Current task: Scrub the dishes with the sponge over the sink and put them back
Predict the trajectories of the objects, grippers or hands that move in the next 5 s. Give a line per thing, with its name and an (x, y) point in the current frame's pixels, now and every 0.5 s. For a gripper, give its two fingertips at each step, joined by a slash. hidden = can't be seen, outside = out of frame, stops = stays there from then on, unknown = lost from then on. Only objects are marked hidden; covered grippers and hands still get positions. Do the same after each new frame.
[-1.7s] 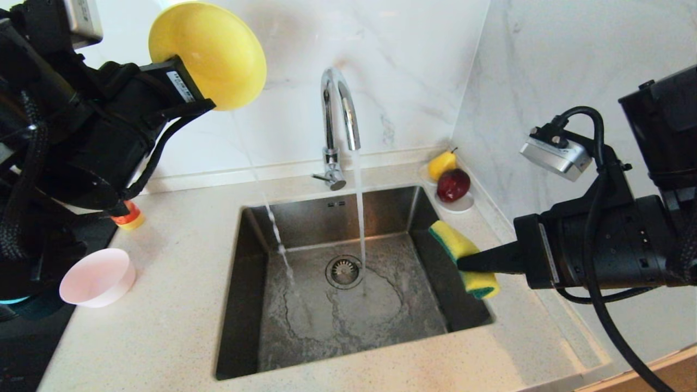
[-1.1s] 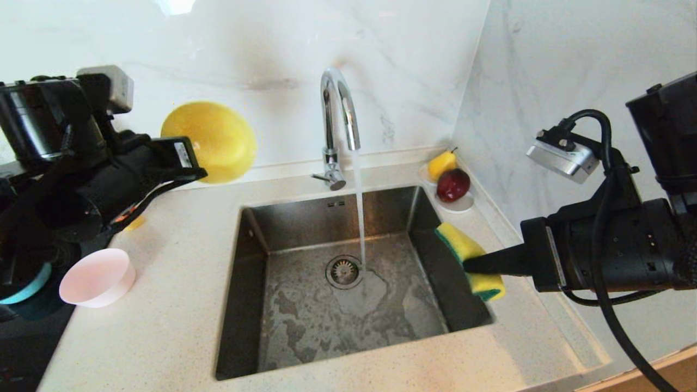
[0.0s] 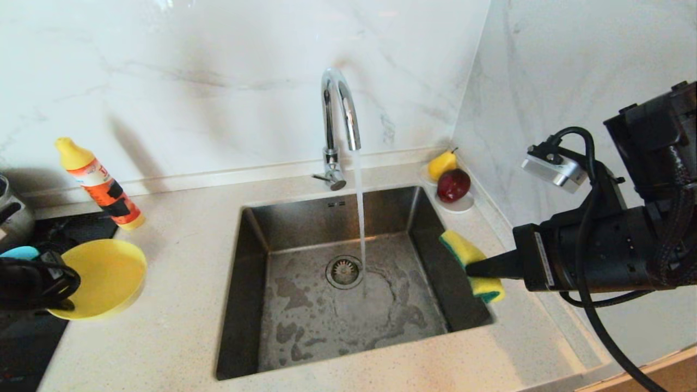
yellow plastic bowl: (98, 279) (104, 307) (112, 329) (121, 316) stops
robot's left gripper: (66, 310)/(67, 310) (69, 349)/(70, 348) (84, 364)/(85, 363) (104, 347)/(105, 346) (104, 346)/(104, 345) (82, 355)/(110, 323) (40, 294)/(87, 256) (106, 185)/(106, 184) (159, 142)/(160, 142) outside outside

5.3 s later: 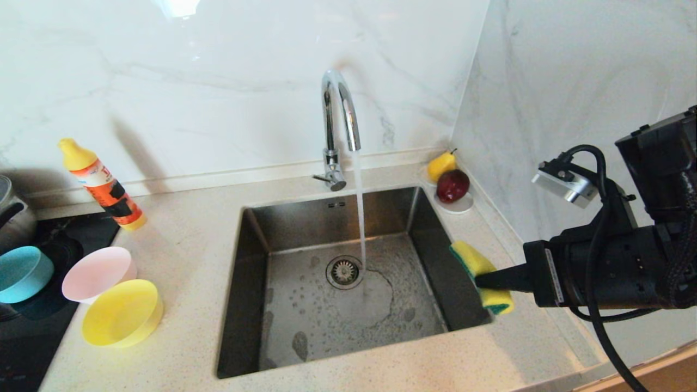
yellow and green sponge: (482, 278) (487, 277) (504, 285) (528, 299) (530, 318) (532, 337) (532, 345) (530, 338) (524, 323) (521, 310) (517, 306)
robot's right gripper: (475, 288)/(476, 288) (479, 287)/(481, 287) (500, 299)/(501, 298) (526, 306)/(527, 306) (541, 327)/(542, 326) (530, 349)/(531, 349) (528, 355)/(530, 355) (522, 346)/(523, 346) (517, 331)/(518, 330) (511, 316)/(512, 315) (510, 314)/(511, 313)

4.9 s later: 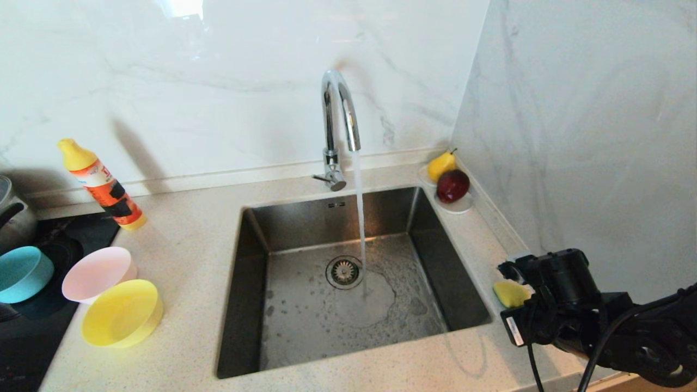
yellow and green sponge: (518, 306) (509, 307) stops
robot's right gripper: (511, 314)/(511, 313) (501, 319)/(523, 312) (492, 319)/(531, 306) (492, 311)/(530, 299) (507, 294)/(508, 293) (504, 296)/(505, 295) (552, 307)/(553, 306) (628, 378)/(627, 376) outside outside outside

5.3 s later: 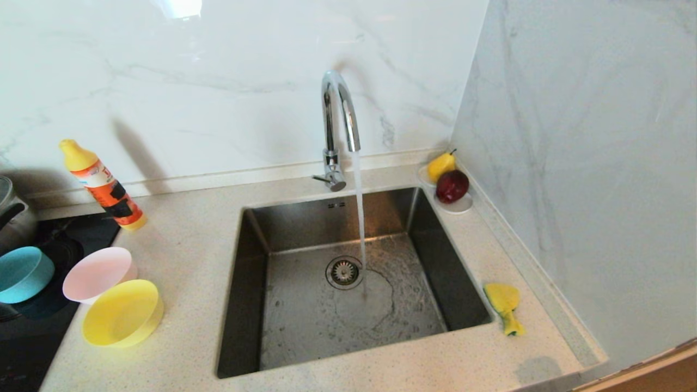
robot's left gripper: outside outside outside outside outside outside outside outside outside (195, 232)/(196, 231) (272, 232)/(272, 232)

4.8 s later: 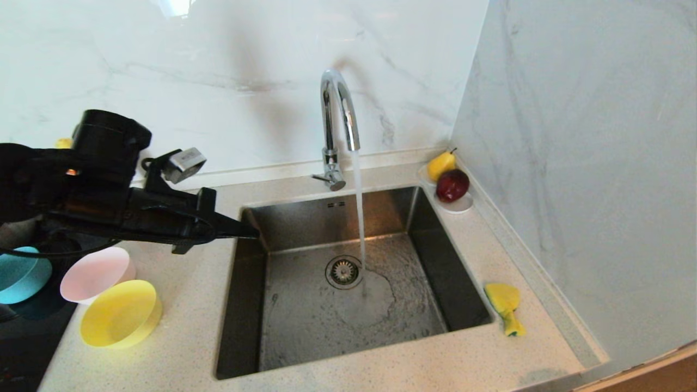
robot's left gripper: (254, 233)/(255, 233) (291, 230)/(292, 229) (304, 217)/(304, 217) (308, 195)/(309, 194) (310, 188)/(310, 188) (311, 180)/(311, 180) (311, 173)/(312, 172) (312, 175)/(313, 174) (311, 185)/(312, 185) (315, 186)/(315, 186) (318, 185)/(318, 184)

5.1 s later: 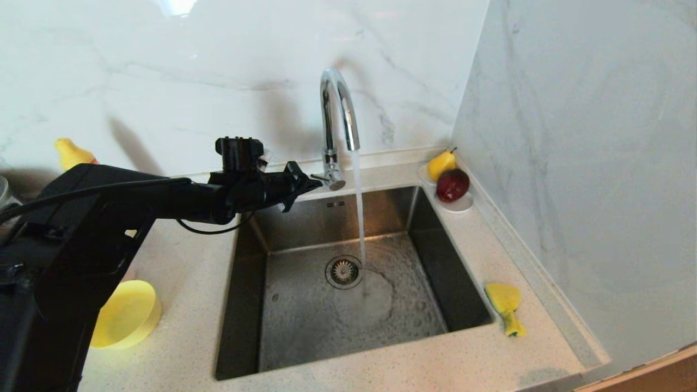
robot's left gripper: (318, 184)/(318, 184) (317, 181)/(318, 180) (318, 175)/(318, 174) (318, 173)/(318, 172) (314, 172)/(314, 172) (312, 178)/(312, 177) (320, 173)/(320, 172) (324, 169)/(324, 168) (323, 171)/(323, 170) (319, 171)/(319, 171) (315, 172)/(315, 172)

